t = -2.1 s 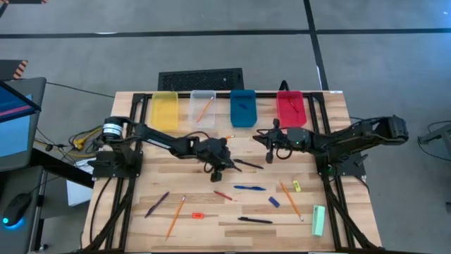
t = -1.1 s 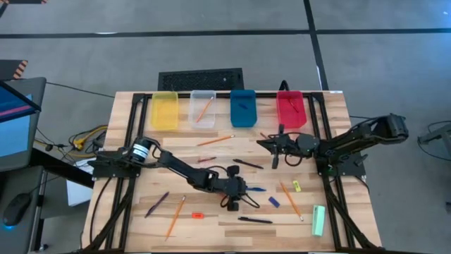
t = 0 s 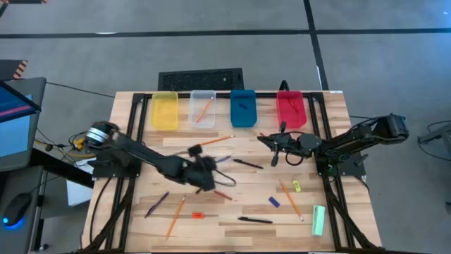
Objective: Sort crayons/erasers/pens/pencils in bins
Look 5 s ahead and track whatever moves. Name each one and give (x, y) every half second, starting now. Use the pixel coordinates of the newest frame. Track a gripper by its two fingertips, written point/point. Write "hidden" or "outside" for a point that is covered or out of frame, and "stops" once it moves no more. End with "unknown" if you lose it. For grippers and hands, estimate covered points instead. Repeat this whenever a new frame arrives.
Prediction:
blue pen: (216, 162) (183, 129) (168, 106) (165, 106) (166, 112) (167, 114) stops
robot's left gripper: (212, 161)/(212, 162) (179, 129)/(180, 129) (165, 109)/(166, 109) (164, 112)/(165, 112) (163, 115)/(165, 116) (159, 110)/(162, 111) (178, 115)/(178, 115) (189, 132)/(189, 132) (197, 137)/(197, 137) (199, 143)/(199, 143) (197, 150)/(198, 155)
robot's right gripper: (257, 138)/(257, 138) (257, 138)/(257, 138) (257, 137)/(257, 137) (258, 129)/(259, 129) (260, 125)/(260, 125) (256, 121)/(256, 121) (256, 118)/(256, 118) (249, 128)/(249, 128) (243, 146)/(243, 146) (240, 146)/(240, 146) (241, 150)/(241, 150)

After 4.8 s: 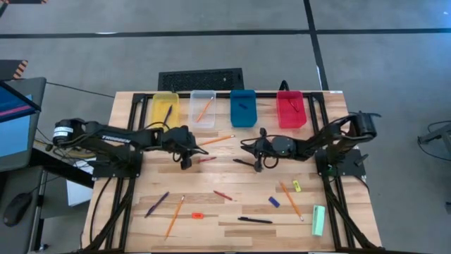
red crayon: (206, 159) (206, 159) (206, 159) (206, 160) (206, 160) (205, 161) (208, 159) (215, 151) (217, 145) stops
robot's left gripper: (199, 149)/(200, 152) (197, 156)/(198, 161) (200, 159)/(201, 164) (200, 161)/(200, 164) (199, 162)/(199, 164) (198, 162)/(198, 163) (201, 161)/(201, 162) (210, 152)/(211, 153) (213, 148)/(213, 149) stops
robot's right gripper: (240, 148)/(240, 148) (242, 153)/(242, 153) (242, 153)/(242, 153) (242, 153)/(242, 153) (242, 154)/(242, 154) (242, 154)/(242, 154) (241, 151)/(241, 151) (225, 154)/(227, 149) (219, 145)/(223, 141) (218, 140)/(220, 137) (218, 138)/(219, 138)

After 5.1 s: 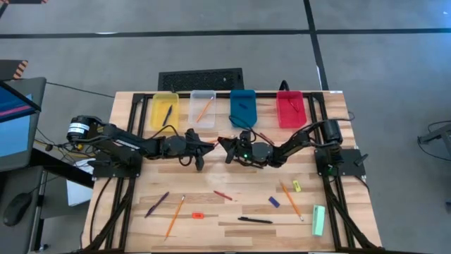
robot's left gripper: (213, 147)/(214, 148) (212, 145)/(214, 151) (205, 142)/(207, 149) (205, 146)/(206, 150) stops
robot's right gripper: (218, 138)/(219, 138) (218, 139)/(219, 138) (218, 137)/(219, 136) (250, 112)/(251, 111) (287, 99)/(288, 99) (287, 105)/(287, 105) (286, 107)/(287, 105) (286, 106)/(291, 102) (294, 109)/(294, 108) (283, 123)/(283, 123) (280, 117)/(280, 117)

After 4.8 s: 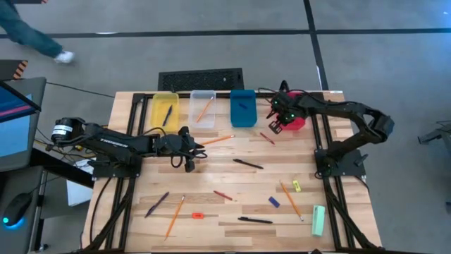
orange pencil: (216, 140) (216, 140) (216, 140) (216, 140) (216, 140) (216, 140) (216, 140) (216, 140) (215, 144) (209, 146) (202, 123)
robot's left gripper: (204, 148)/(205, 151) (204, 148)/(205, 151) (204, 148)/(205, 151) (204, 148)/(205, 151) (204, 145)/(205, 148) (209, 144)/(210, 146) (209, 139)/(210, 145) (207, 145)/(207, 148) (204, 148)/(204, 149) (199, 148)/(199, 149) (205, 132)/(205, 133)
robot's right gripper: (279, 120)/(279, 120) (275, 111)/(275, 111) (265, 126)/(265, 126) (267, 151)/(267, 151) (269, 165)/(270, 165) (254, 163)/(254, 163) (246, 156)/(246, 156) stops

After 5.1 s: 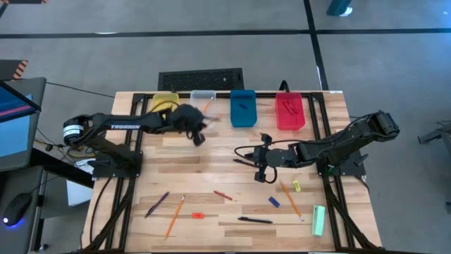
orange pencil: (200, 117) (207, 100) (204, 104) (202, 107) stops
robot's left gripper: (205, 124)/(206, 124) (202, 109)/(202, 109) (198, 113)/(199, 113) (197, 113)/(198, 113) (197, 113)/(200, 115) (203, 123)/(203, 123) (201, 141)/(201, 141) (203, 133)/(203, 133) (205, 128)/(205, 128) (208, 124)/(208, 124) (206, 128)/(206, 128)

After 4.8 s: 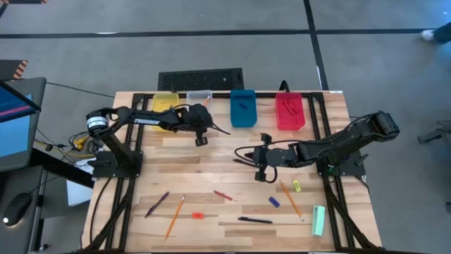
robot's left gripper: (207, 127)/(207, 127) (206, 126)/(206, 126) (209, 131)/(209, 131) (209, 138)/(209, 138) (207, 136)/(207, 136) stops
robot's right gripper: (245, 156)/(245, 156) (245, 156)/(245, 156) (245, 156)/(245, 156) (244, 156)/(244, 156) (244, 155)/(244, 154) (254, 156)/(256, 151) (255, 166)/(259, 156) (256, 168)/(259, 160) (256, 169)/(257, 166) (254, 171)/(255, 169) (249, 172)/(250, 171)

